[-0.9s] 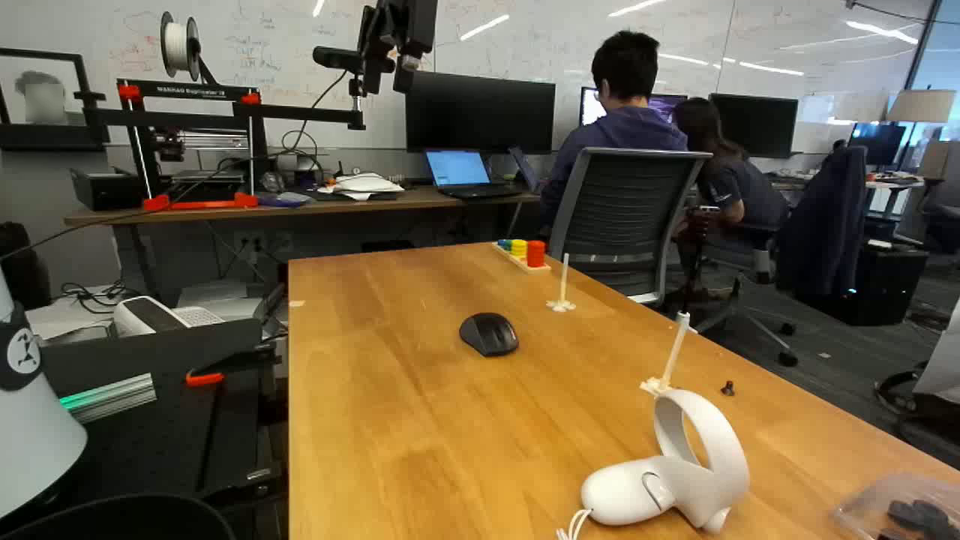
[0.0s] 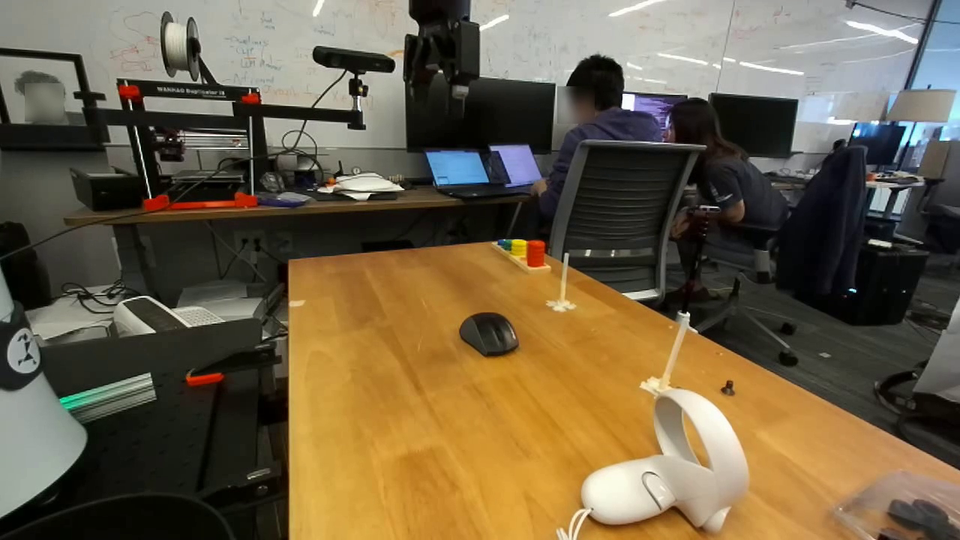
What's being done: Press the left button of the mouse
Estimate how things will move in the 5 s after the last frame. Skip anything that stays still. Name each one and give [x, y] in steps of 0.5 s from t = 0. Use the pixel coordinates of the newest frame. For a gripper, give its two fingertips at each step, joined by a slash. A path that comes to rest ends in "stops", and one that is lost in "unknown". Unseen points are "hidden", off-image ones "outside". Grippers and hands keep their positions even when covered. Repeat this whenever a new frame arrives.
gripper: [455, 120]/[423, 118] [492, 168]/[476, 166] [503, 208]/[502, 208] [509, 248]/[509, 247] [510, 281]/[510, 280] [511, 302]/[511, 302] [517, 313]/[516, 313] [520, 324]/[520, 323] [522, 330]/[522, 330] [517, 335]/[517, 335] [515, 337]/[515, 337]

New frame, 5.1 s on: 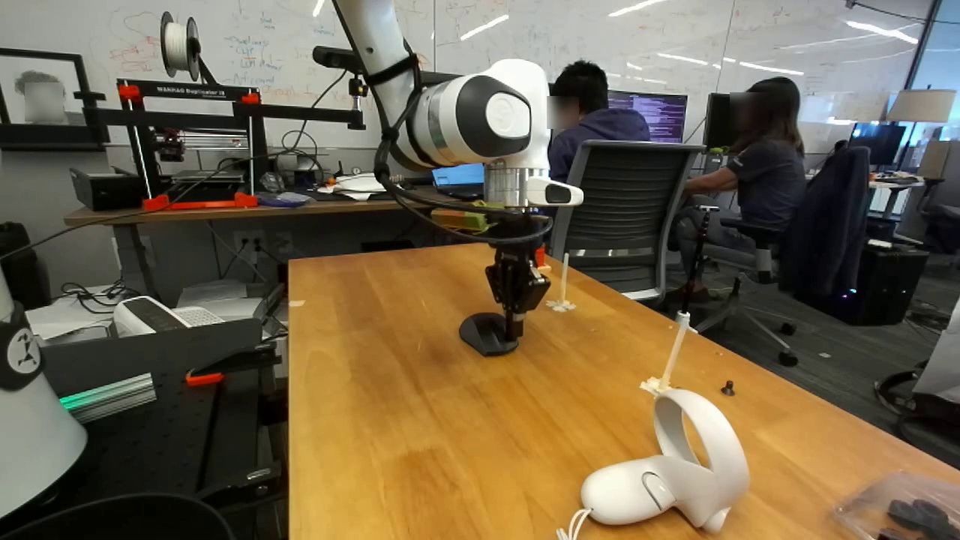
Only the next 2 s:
gripper: [515, 337]/[515, 337] [516, 306]/[516, 306] [526, 230]/[526, 230] [504, 171]/[503, 171] [485, 126]/[484, 126]

